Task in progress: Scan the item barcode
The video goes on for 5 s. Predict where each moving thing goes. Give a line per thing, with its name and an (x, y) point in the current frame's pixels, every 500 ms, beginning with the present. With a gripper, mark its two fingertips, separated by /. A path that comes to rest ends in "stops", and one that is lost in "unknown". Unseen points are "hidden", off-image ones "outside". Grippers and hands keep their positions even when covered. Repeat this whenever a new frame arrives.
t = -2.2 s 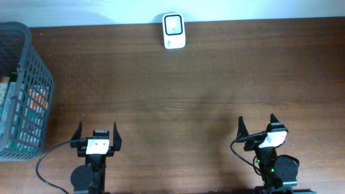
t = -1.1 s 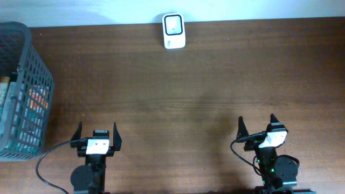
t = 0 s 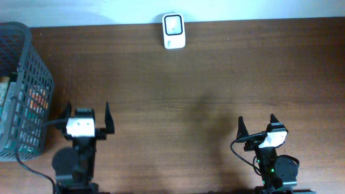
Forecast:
small orange tissue pack: (38, 99) hidden (38, 99) (38, 99) (38, 99) (29, 91) (7, 71) (48, 55) (168, 96) (177, 104) (177, 102)
robot's left gripper: (72, 107)/(108, 104) (71, 48)/(108, 51) outside/(34, 34) outside (1, 109)/(12, 99) (22, 108)/(31, 102) (11, 88)/(11, 88) (57, 38)/(57, 38) (171, 92)/(171, 92) (169, 96)/(188, 91) (50, 44)/(83, 32)

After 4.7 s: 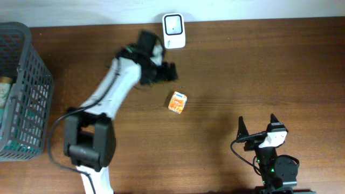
large green 3M package: (20, 119) (20, 119) (20, 119) (20, 119) (20, 119) (47, 107) (80, 92) (113, 77) (141, 93) (150, 101) (151, 102)
robot's left gripper: (157, 81)/(179, 77) outside outside outside/(1, 117) outside/(9, 120) (10, 131)/(10, 131) outside (88, 69)/(88, 69) (137, 96)/(137, 96) (116, 72)/(140, 66) outside

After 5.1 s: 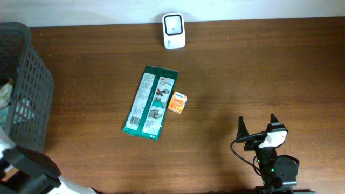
small orange tissue pack: (177, 102) (177, 102) (177, 102) (177, 102) (177, 102) (177, 102) (185, 105) (192, 107) stops
large green 3M package: (151, 102) (151, 102) (151, 102) (151, 102) (151, 102) (151, 102) (160, 102) (168, 101) stops
small mint-green packet: (13, 114) (13, 114) (13, 114) hidden hidden (118, 72) (146, 75) (174, 79) hidden (212, 101) (212, 101)
robot's left gripper: outside outside/(13, 115) (3, 124)/(20, 113) (8, 111)/(9, 111) outside (121, 60)/(121, 60) (128, 93)/(128, 93) (169, 70)/(169, 70) (210, 80)/(221, 85) (98, 17)/(128, 14) outside

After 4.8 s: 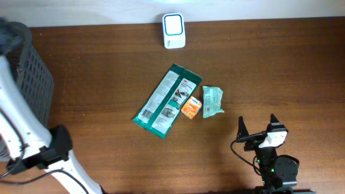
white tube with gold cap: hidden hidden (2, 103) (4, 98) (11, 83) (19, 67) (81, 91) (131, 110) stops
robot's left gripper: outside/(1, 40) outside outside outside outside outside (115, 79)/(116, 79) (117, 98)/(140, 96) outside/(16, 43) outside outside

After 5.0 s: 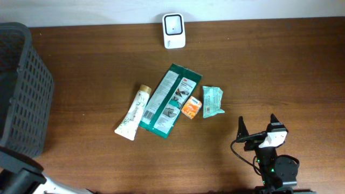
small jar with green lid: hidden hidden hidden hidden hidden hidden hidden (115, 92) (118, 99) stops
robot's left gripper: outside outside outside outside outside/(13, 113) outside (78, 51)/(98, 50) (105, 91)/(121, 90) (109, 99)/(124, 98) (102, 88)/(127, 86) (59, 55)/(91, 55)

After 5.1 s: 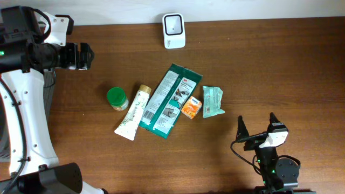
small mint-green packet: (212, 101) (212, 101) (215, 103) (218, 105) (220, 107) (220, 107) (224, 89) (204, 35) hidden hidden hidden
robot's right gripper: (240, 117)/(268, 114) (230, 77)/(256, 71) (192, 88)/(195, 88) (226, 94)/(228, 94) (243, 84)/(261, 89) (223, 103)/(232, 109) (232, 86)/(232, 86) (243, 51)/(244, 51) outside (179, 5)/(180, 5) (174, 10)/(175, 10)

